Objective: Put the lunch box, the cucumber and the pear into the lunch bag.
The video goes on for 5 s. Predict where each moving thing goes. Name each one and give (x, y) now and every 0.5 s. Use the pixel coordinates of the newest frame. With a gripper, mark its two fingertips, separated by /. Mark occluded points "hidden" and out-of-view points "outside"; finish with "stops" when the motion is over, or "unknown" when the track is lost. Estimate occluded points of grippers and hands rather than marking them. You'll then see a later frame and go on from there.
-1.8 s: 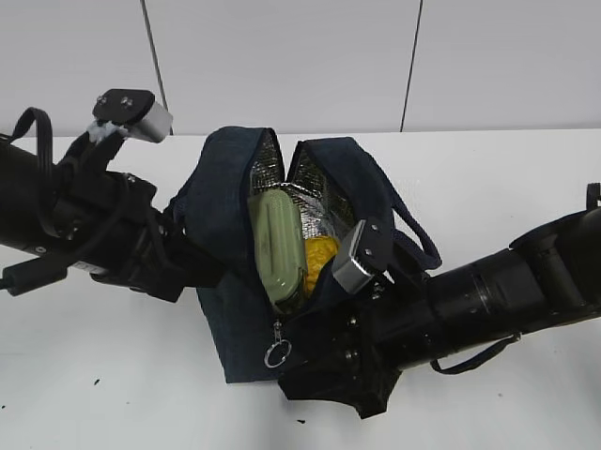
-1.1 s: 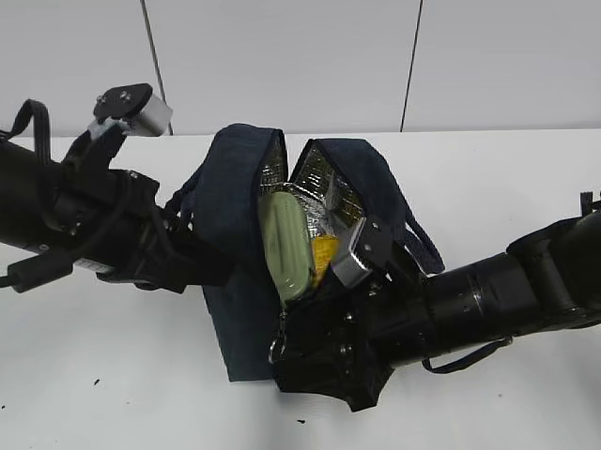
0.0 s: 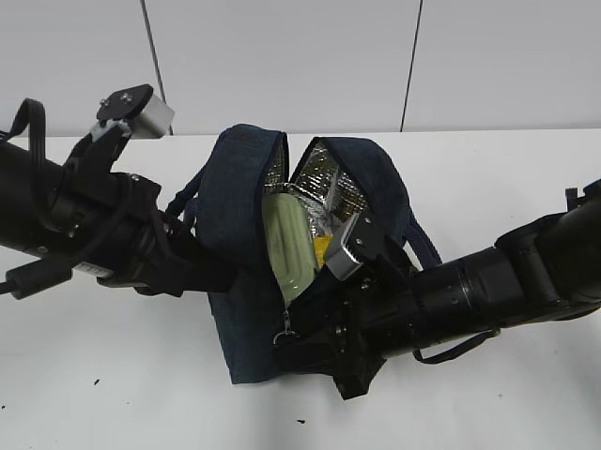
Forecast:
dark blue lunch bag: (298, 249) (297, 248) (296, 247) (293, 246) (291, 246) (287, 243) (283, 242) (279, 246) (277, 251) stops
robot's left gripper: (231, 280)/(232, 281) (230, 272)/(230, 273) (223, 262)/(240, 270) (212, 288)/(234, 308) (229, 308)/(252, 326) (229, 295)/(248, 308) (239, 302)/(256, 310) (244, 322)/(246, 322) (229, 339)/(229, 340) (202, 308)/(220, 316) (215, 264)/(240, 266)
robot's right gripper: (275, 358)/(282, 343) (279, 356)/(279, 355) (282, 353)/(282, 353) (291, 347)/(292, 346) (294, 333)/(294, 333) (292, 304)/(292, 304) (281, 275)/(281, 275) (277, 260)/(277, 259) (274, 239)/(274, 239) stops

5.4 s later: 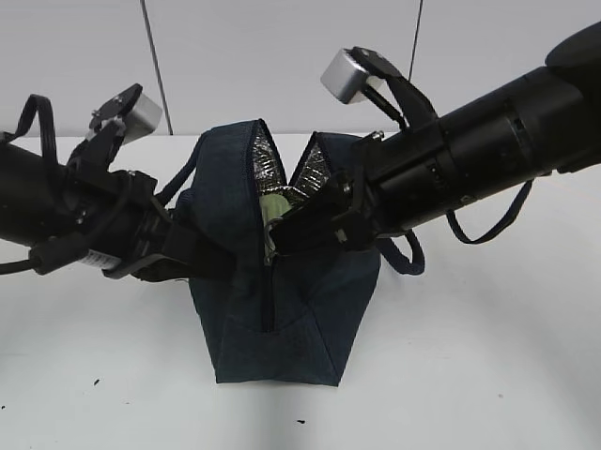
dark blue lunch bag: (281, 250) (280, 250) (277, 249) (275, 248) (272, 248) (271, 247) (269, 247) (268, 249) (267, 253) stops
robot's left gripper: (229, 269)/(231, 269) (228, 275)/(229, 275) (226, 278)/(227, 278) (221, 276)/(223, 277) (192, 267)/(219, 283) (221, 293)/(253, 316) (229, 308)/(233, 311) (221, 314)/(222, 315) (199, 312)/(200, 312) (184, 310)/(184, 310) (182, 312)/(183, 312)
robot's right gripper: (276, 239)/(277, 238) (273, 224)/(273, 224) (263, 201)/(264, 201) (262, 195)/(262, 195) (258, 190)/(258, 189) (253, 178)/(253, 178) (254, 178)/(255, 177) (256, 176)/(256, 176) (253, 173)/(253, 173) (251, 164)/(252, 164) (253, 155)/(253, 154)

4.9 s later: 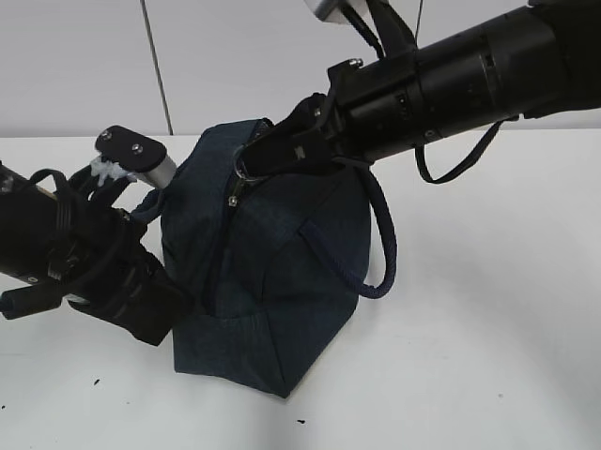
dark blue lunch bag: (266, 255) (268, 255) (268, 255) (268, 255) (270, 257) (270, 257) (267, 255) (262, 260) (262, 269) stops
robot's left gripper: (183, 311)/(183, 312) (182, 313)/(182, 313) (180, 314)/(180, 315) (179, 314)/(180, 315) (179, 314)/(180, 315) (179, 317)/(179, 317) (176, 324)/(177, 324) (176, 319)/(176, 319) (174, 275)/(195, 291) (173, 185)/(202, 190) (214, 197)/(244, 194)
robot's right gripper: (253, 154)/(253, 154) (264, 145)/(265, 145) (267, 146)/(268, 146) (267, 137)/(267, 137) (289, 126)/(289, 126) (304, 116)/(305, 116) (295, 98)/(295, 98) (298, 99)/(298, 99) (281, 110)/(281, 110) (270, 121)/(270, 121) (276, 116)/(276, 116)

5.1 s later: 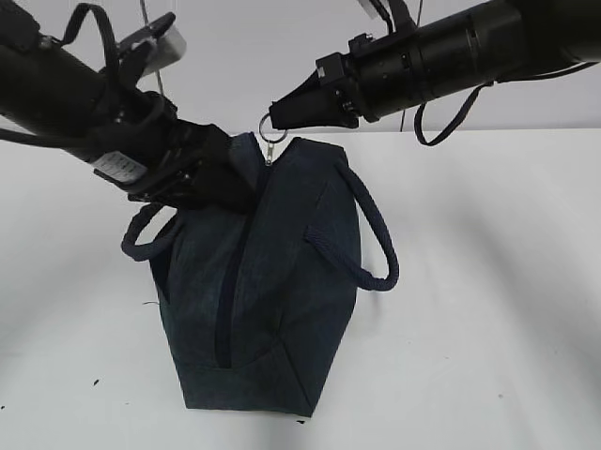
dark blue lunch bag: (259, 272) (257, 274) (253, 282) (247, 293) (241, 297) (237, 299) (236, 300) (236, 301) (240, 296) (240, 290) (239, 280)
robot's left gripper: (219, 205)/(248, 202) (228, 219)/(230, 219) (221, 229)/(223, 229) (211, 234)/(213, 234) (205, 231)/(207, 232) (182, 133)/(213, 135) (220, 144)/(249, 146) (231, 167)/(240, 168) (234, 167)/(235, 167) (235, 142)/(236, 142) (243, 129)/(243, 129)
robot's right gripper: (276, 116)/(276, 116) (277, 116)/(277, 116) (283, 113)/(283, 113) (300, 108)/(300, 108) (295, 129)/(295, 129) (294, 131)/(294, 131) (293, 131)/(293, 131) (293, 132)/(293, 132) (293, 134)/(293, 134) (299, 146)/(299, 146) (312, 170)/(312, 170)

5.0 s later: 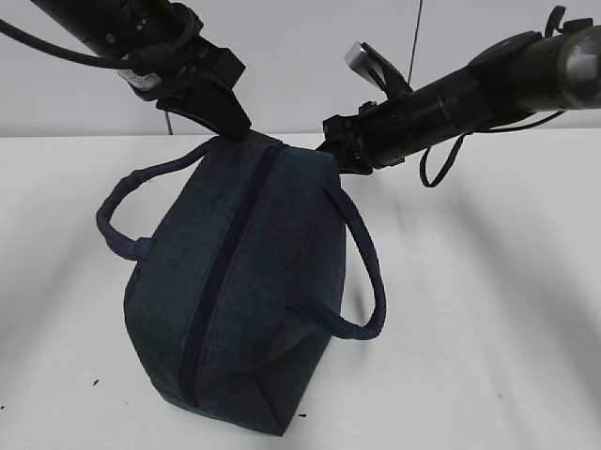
robot's left gripper: (243, 129)/(243, 129) (259, 91)/(259, 91) (208, 79)/(234, 81) (98, 34)/(133, 40) outside outside outside stops
robot's right gripper: (312, 170)/(312, 170) (333, 167)/(335, 167) (346, 125)/(371, 122) (442, 76)/(479, 68) (548, 56)/(597, 43) outside outside stops

